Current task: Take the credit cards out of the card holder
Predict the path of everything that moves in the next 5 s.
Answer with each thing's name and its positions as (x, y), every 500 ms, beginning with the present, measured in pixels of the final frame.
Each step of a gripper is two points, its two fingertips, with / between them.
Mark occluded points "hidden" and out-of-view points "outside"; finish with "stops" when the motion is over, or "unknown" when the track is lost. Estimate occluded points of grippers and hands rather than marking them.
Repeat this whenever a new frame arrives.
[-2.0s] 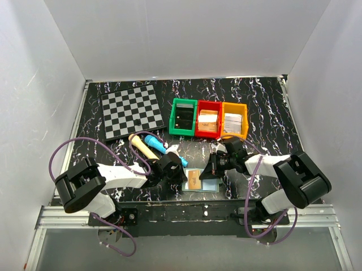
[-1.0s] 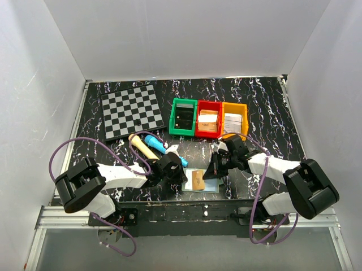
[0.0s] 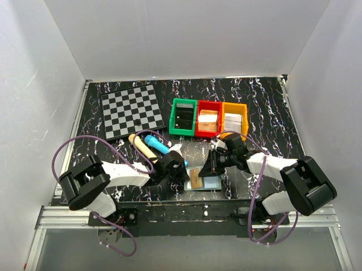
gold credit card: (196, 178) (196, 179) (197, 179) (198, 180) (200, 180) (201, 180) (202, 181) (205, 180) (209, 172) (215, 161) (206, 174)
robot's left gripper: (188, 178)/(189, 178) (189, 178)/(191, 178) (191, 178)/(192, 178) (190, 178)/(192, 178) (190, 178)/(191, 178) (189, 178)/(190, 178) (189, 178)/(190, 178) (187, 179)/(188, 179) (184, 178)/(189, 178) (183, 162)/(197, 163) (179, 158)/(185, 171)
robot's right gripper: (199, 175)/(199, 175) (198, 174)/(198, 175) (196, 177)/(198, 178) (198, 179)/(198, 179) (199, 179)/(200, 179) (201, 180)/(201, 180) (203, 180)/(203, 180) (205, 181)/(205, 181) (210, 179)/(210, 179) (217, 160)/(217, 160) (206, 173)/(206, 173)

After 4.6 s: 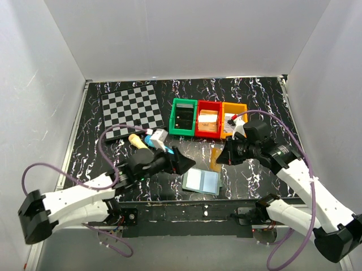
gold credit card: (216, 160) (202, 178) (199, 183) (197, 181) (190, 170) (188, 167) (189, 167) (191, 167) (190, 167) (199, 135) (208, 127)
robot's left gripper: (181, 158)/(195, 161) (185, 162)/(188, 175) (193, 174)/(193, 179) (194, 175)/(194, 176) (181, 164)/(181, 165) (179, 161)/(179, 162) (181, 162)/(181, 163) (183, 161)/(183, 162) (183, 160)/(183, 164) (153, 151)/(156, 154) (149, 152)/(153, 154)
robot's right gripper: (217, 161)/(217, 161) (203, 179)/(203, 179) (199, 183)/(199, 183) (199, 183)/(200, 181) (198, 169)/(200, 165) (199, 157)/(201, 154) (196, 159)/(198, 156) (194, 162)/(195, 160) (195, 162)/(195, 162) (204, 131)/(204, 131) (209, 124)/(209, 124)

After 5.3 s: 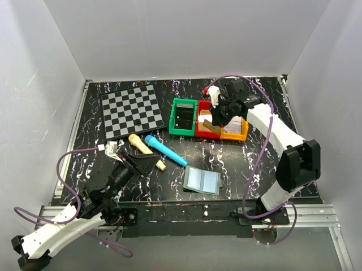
robot's left gripper: (154, 154)/(160, 155) (157, 155)/(163, 156) (160, 155)/(167, 156) (160, 157)/(167, 158) (160, 157)/(167, 159) (159, 157)/(167, 159) (159, 157)/(167, 159) (159, 157)/(167, 159) (153, 160)/(165, 160) (160, 166)/(173, 166) (167, 171)/(180, 169)
robot's right gripper: (212, 124)/(212, 124) (211, 123)/(211, 123) (209, 120)/(209, 120) (208, 122)/(208, 122) (207, 123)/(207, 123) (207, 123)/(207, 123) (208, 122)/(208, 121) (208, 120)/(209, 119) (204, 84)/(210, 79) (206, 147)/(220, 143) (213, 171)/(229, 171)

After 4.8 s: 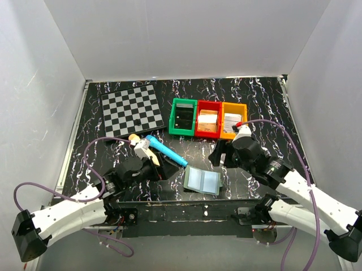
robot's left gripper: (165, 169)/(178, 168) (170, 173)/(183, 171) (174, 169)/(187, 167) (175, 168)/(188, 166) (178, 168)/(190, 167) (186, 174)/(196, 174) (194, 175)/(203, 176) (196, 177)/(205, 177) (194, 178)/(204, 177) (194, 178)/(204, 178) (192, 174)/(202, 175)
robot's right gripper: (210, 157)/(226, 157) (217, 182)/(229, 182) (220, 184)/(227, 185) (222, 184)/(224, 184) (221, 179)/(221, 179) (218, 180)/(218, 180) (215, 175)/(215, 175) (213, 174)/(213, 174) (218, 181)/(218, 181) (225, 186)/(225, 186) (229, 180)/(229, 180)

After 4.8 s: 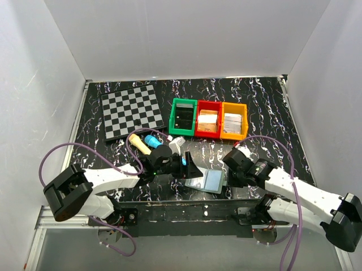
robot's right gripper: (229, 184)/(229, 184) (227, 180)/(228, 180) (225, 175)/(235, 176) (206, 174)/(207, 174) (208, 181)/(210, 181) (210, 183)/(213, 184) (210, 183)/(214, 184) (209, 180)/(215, 181) (204, 178)/(210, 179) (203, 177)/(207, 179) (203, 178)/(205, 179)

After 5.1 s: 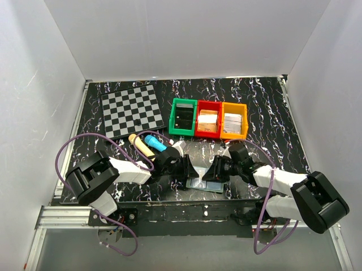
silver credit card: (198, 178) (198, 177) (198, 177) (198, 177) (199, 177) (200, 178) (202, 178) (203, 178) (205, 178) stops

